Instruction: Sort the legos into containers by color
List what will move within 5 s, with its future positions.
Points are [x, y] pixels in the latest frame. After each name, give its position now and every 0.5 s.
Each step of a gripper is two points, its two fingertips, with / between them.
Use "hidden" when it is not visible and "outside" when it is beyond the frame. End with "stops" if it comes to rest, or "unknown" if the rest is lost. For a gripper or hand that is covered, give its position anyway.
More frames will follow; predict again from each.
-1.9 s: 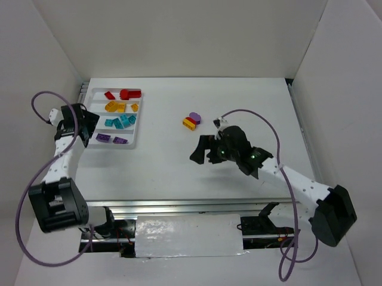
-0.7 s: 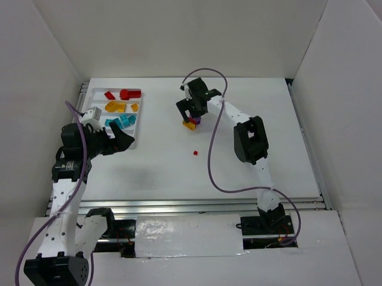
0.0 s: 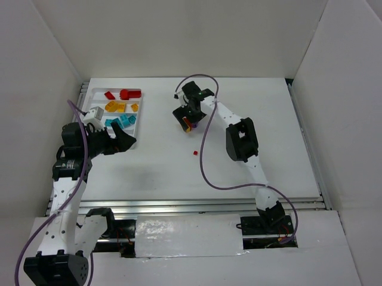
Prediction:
round purple lego: [193, 123] hidden hidden hidden hidden hidden [158, 144] [158, 130] [160, 133] stops
curved red lego brick: [189, 124] [175, 131] [162, 141] [151, 170] hidden hidden [155, 153] [157, 140] [158, 145] stops
long yellow lego brick: [187, 126] [171, 132] [157, 142] [148, 174] [148, 171] [149, 168] [153, 158] [156, 146] [158, 151] stops
robot's left gripper: [119, 141]/[135, 139] [119, 140]/[135, 138] [133, 136]/[143, 133] [139, 147]/[147, 147] [146, 155]/[153, 156] [156, 157]/[160, 157] [152, 142]/[157, 143] [155, 130]/[158, 131] [158, 134]/[158, 138] stops
robot's right gripper: [184, 131]/[197, 121] [183, 132]/[196, 123] [155, 159]/[165, 141] [155, 181]/[162, 159] [155, 177]/[162, 155] [156, 174]/[162, 152] [167, 162]/[179, 142] [185, 152]/[194, 141] [171, 147]/[172, 140] [163, 148]/[162, 142] [157, 149]/[157, 144]

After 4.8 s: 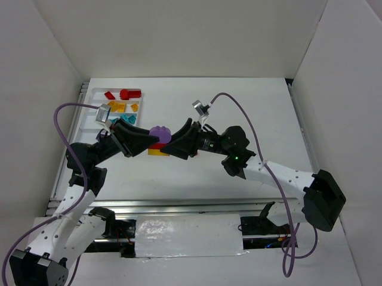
round purple lego: [160, 135] [160, 134] [150, 110] [114, 119] [107, 130] [112, 137] hidden hidden hidden hidden hidden
curved red lego brick: [159, 147] [158, 145] [161, 158] [174, 152] [178, 150] [178, 152] [179, 157] [184, 162] [187, 164] [190, 166] [191, 167]
long yellow lego brick: [159, 152] [158, 151] [161, 165] [173, 158] [177, 156] [178, 157] [178, 164] [184, 171] [187, 173] [189, 174] [191, 175]
robot's left gripper: [158, 133]/[158, 137] [158, 133]/[158, 136] [149, 110]/[151, 111] [99, 122]/[102, 115] [102, 134]/[105, 127] [103, 141]/[110, 124] [151, 121]/[161, 122] [181, 151]/[181, 167] [188, 159]/[189, 167] [185, 154]/[187, 168] [188, 157]/[188, 169]
robot's right gripper: [160, 148]/[160, 143] [156, 148]/[156, 144] [159, 166]/[158, 161] [173, 154]/[176, 150] [177, 155]/[181, 151] [176, 156]/[180, 152] [176, 158]/[178, 154] [182, 171]/[182, 165] [184, 171]/[184, 165] [187, 174]/[187, 167] [188, 174]/[188, 166]

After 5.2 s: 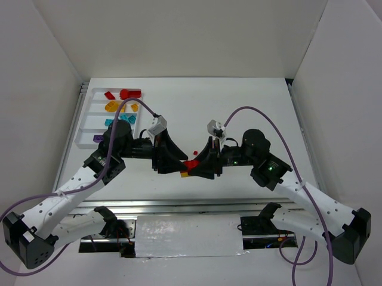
curved red lego brick: [191, 165] [191, 164] [190, 163] [188, 160] [172, 126] hidden hidden hidden [101, 93] stops
long yellow lego brick: [191, 173] [191, 173] [190, 172] [190, 171] [191, 165] [194, 159] [198, 151] [197, 153] [195, 153] [198, 155] [208, 173]
robot's left gripper: [188, 158]/[188, 168] [189, 160]/[189, 167] [187, 160]/[188, 167] [186, 157]/[187, 164] [175, 132]/[179, 135] [135, 105]/[141, 102] [98, 91]/[103, 86] [90, 94]/[94, 89] [89, 94]/[101, 82] [139, 82]/[152, 83] [184, 157]/[182, 177]
robot's right gripper: [188, 172]/[188, 165] [188, 172]/[189, 163] [189, 173]/[189, 166] [188, 172]/[188, 164] [188, 166]/[189, 158] [194, 160]/[198, 154] [198, 154]/[203, 150] [196, 156]/[201, 152] [195, 158]/[199, 154] [195, 152]/[199, 149] [209, 179]/[207, 172]

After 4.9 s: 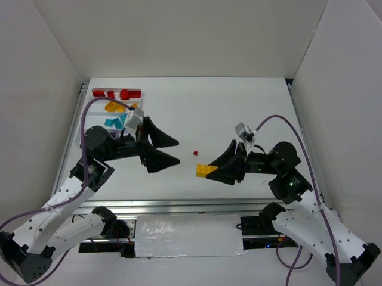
long yellow lego brick: [207, 171] [211, 177] [210, 172] [132, 110] [97, 94] [96, 100] [99, 105] hidden [100, 108] stops
robot's left gripper: [179, 143]/[180, 160] [200, 164]/[200, 182] [206, 168]/[206, 175] [140, 103]/[147, 101] [90, 96]/[95, 90] [90, 99]/[95, 93] [90, 109]/[101, 96] [92, 76]/[109, 63] [182, 140]/[198, 146] [189, 146]/[202, 151] [191, 149]/[199, 152]
robot's right gripper: [206, 174]/[205, 167] [210, 181]/[208, 173] [207, 175]/[207, 168] [212, 146]/[226, 144] [213, 149]/[228, 149] [209, 151]/[224, 151] [206, 152]/[222, 152] [203, 150]/[220, 153] [240, 138]/[253, 146] [242, 145]/[256, 152] [240, 146]/[254, 152]

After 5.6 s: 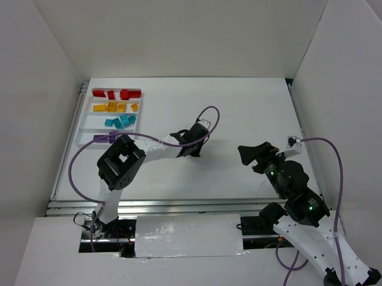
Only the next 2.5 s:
robot's left gripper: [193, 150]/[196, 151] [174, 127]/[177, 127] [127, 84]/[130, 82] [111, 88]/[113, 86] [110, 97]/[119, 92] [98, 77]/[113, 68]
robot's right gripper: [239, 146]/[253, 152] [239, 146]/[253, 152] [237, 146]/[250, 151] [232, 146]/[247, 151] [230, 146]/[246, 150] [229, 144]/[246, 148]

